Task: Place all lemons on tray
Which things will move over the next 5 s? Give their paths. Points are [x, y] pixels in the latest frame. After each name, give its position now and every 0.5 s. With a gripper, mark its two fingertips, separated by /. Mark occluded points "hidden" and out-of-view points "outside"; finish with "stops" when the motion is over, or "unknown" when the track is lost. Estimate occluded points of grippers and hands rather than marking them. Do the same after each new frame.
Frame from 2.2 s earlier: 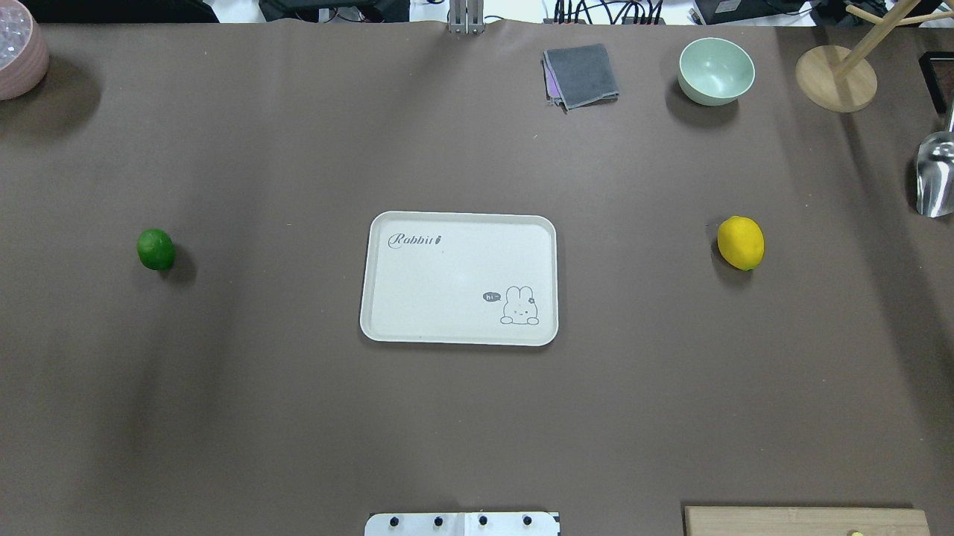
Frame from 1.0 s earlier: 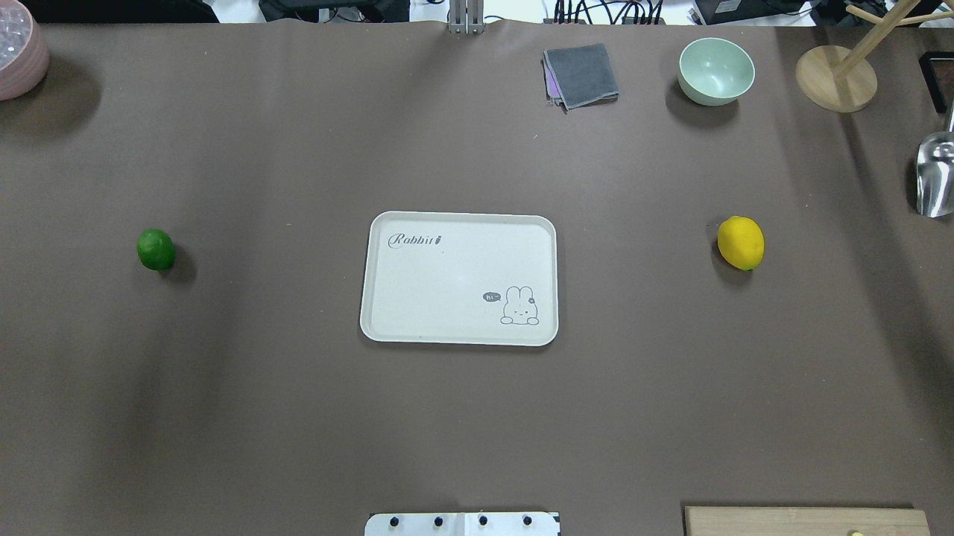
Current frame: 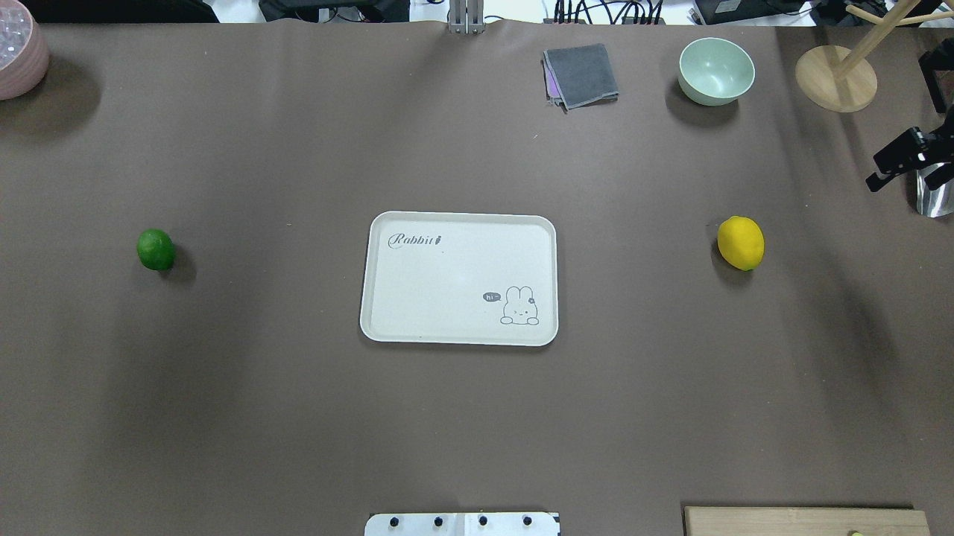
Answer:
green lime: [157, 249] [157, 249] [157, 249] [157, 249] [157, 249] [157, 249] [157, 249] [151, 246] [146, 243] [171, 226] [240, 213]
yellow lemon: [741, 243] [741, 243] [741, 243] [741, 243] [741, 243] [742, 243] [744, 244] [674, 226] [604, 209] [552, 227] [538, 255]
robot's left gripper: outside outside/[24, 148] [93, 185]/[153, 180] [126, 222]/[184, 218] [114, 236]/[171, 232] [117, 242]/[174, 237] [135, 254]/[189, 246] [135, 262]/[185, 255] [140, 258]/[171, 253] [165, 231]/[195, 228] [235, 220]/[262, 220]
robot's right gripper: [872, 187]/[928, 185] [789, 197]/[841, 191] [757, 215]/[807, 206] [737, 221]/[784, 211] [725, 229]/[772, 218] [723, 240]/[768, 229] [725, 247]/[761, 239] [698, 228]/[729, 224] [592, 207]/[625, 205] [528, 229]/[563, 229] [518, 255]/[554, 256]

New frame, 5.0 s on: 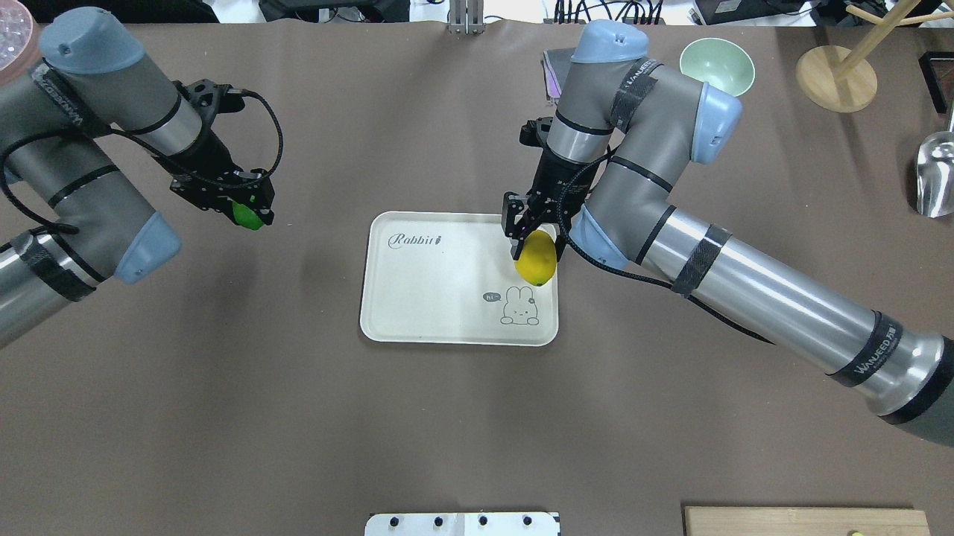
green lime: [246, 211] [308, 223] [368, 236] [403, 258] [425, 273] stops
robot's left gripper: [241, 220]/[269, 220] [316, 220]/[341, 223] [365, 243]/[389, 248] [403, 266]/[428, 272] [395, 268]/[438, 280] [350, 229]/[398, 238] [204, 168]/[262, 175] [59, 185]/[123, 200] outside outside outside
robot's right gripper: [517, 256]/[553, 258] [509, 262]/[545, 262] [502, 257]/[552, 257] [541, 211]/[589, 214] [628, 208]/[672, 212] [726, 229]/[769, 233] [816, 236]/[866, 234] [908, 203]/outside outside outside outside

